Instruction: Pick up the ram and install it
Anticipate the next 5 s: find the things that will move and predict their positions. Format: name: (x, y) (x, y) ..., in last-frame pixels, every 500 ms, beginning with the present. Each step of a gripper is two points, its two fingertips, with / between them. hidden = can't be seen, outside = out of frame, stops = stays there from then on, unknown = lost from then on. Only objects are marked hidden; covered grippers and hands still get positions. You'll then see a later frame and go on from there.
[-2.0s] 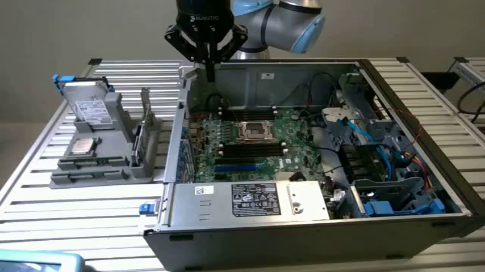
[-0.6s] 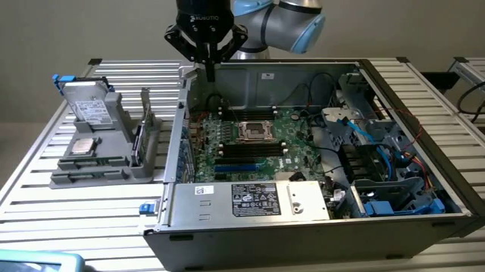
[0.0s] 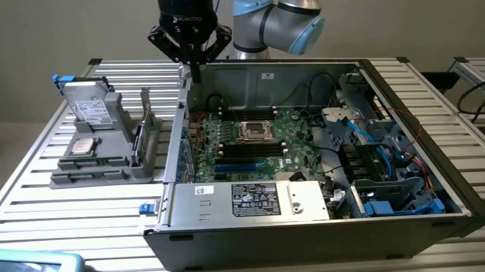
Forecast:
gripper: (198, 80)/(197, 80) (184, 82)/(184, 82) (171, 84)/(171, 84) (158, 87)/(158, 87) (146, 89)/(145, 89) (134, 93)/(133, 93) (122, 97)/(122, 97) (111, 101)/(111, 101) (100, 105)/(100, 105) (89, 109)/(89, 109) (79, 113)/(78, 113)

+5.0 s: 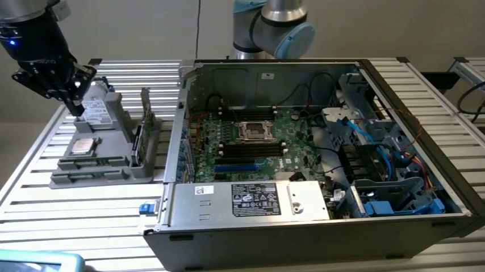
gripper: (79, 113)/(78, 113) (72, 117)/(71, 117) (72, 118)/(72, 118) (72, 118)/(72, 118) (72, 118)/(72, 118) (75, 118)/(69, 118) (76, 118)/(68, 118) stops

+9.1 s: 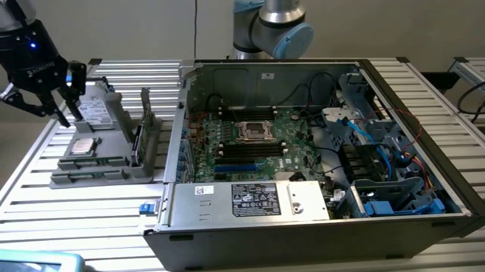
gripper: (78, 118)/(67, 125) (79, 118)/(68, 125) (79, 118)/(69, 125) (79, 117)/(70, 125) (79, 117)/(72, 125) (80, 117)/(73, 125) (80, 117)/(74, 125) (79, 118)/(74, 127) (78, 120)/(72, 128) (75, 124)/(70, 132) (73, 128)/(68, 136)

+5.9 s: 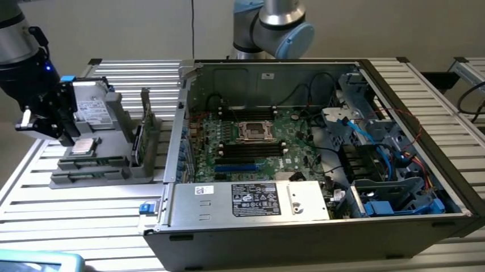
gripper: (75, 137)/(69, 145) (76, 141)/(71, 150) (77, 147)/(72, 155) (77, 152)/(72, 161) (79, 156)/(73, 165) (80, 159)/(75, 168) (84, 161)/(79, 170) (85, 162)/(80, 171) (86, 164)/(82, 173) (88, 167)/(84, 176) (90, 169)/(86, 178)

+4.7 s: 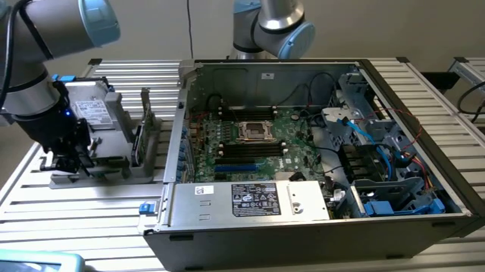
green RAM stick: (89, 176) (89, 176) (89, 176) (88, 176) (87, 176) (84, 171) (78, 165) (72, 159) (66, 151) (60, 143) (54, 135)
gripper: (89, 168)/(85, 177) (90, 169)/(86, 178) (91, 169)/(87, 178) (91, 170)/(88, 178) (90, 173)/(89, 174) (86, 169)/(85, 170) (80, 163)/(80, 163) (75, 156)/(74, 157) (69, 148)/(69, 149) (63, 140)/(63, 141) (57, 132)/(57, 132)

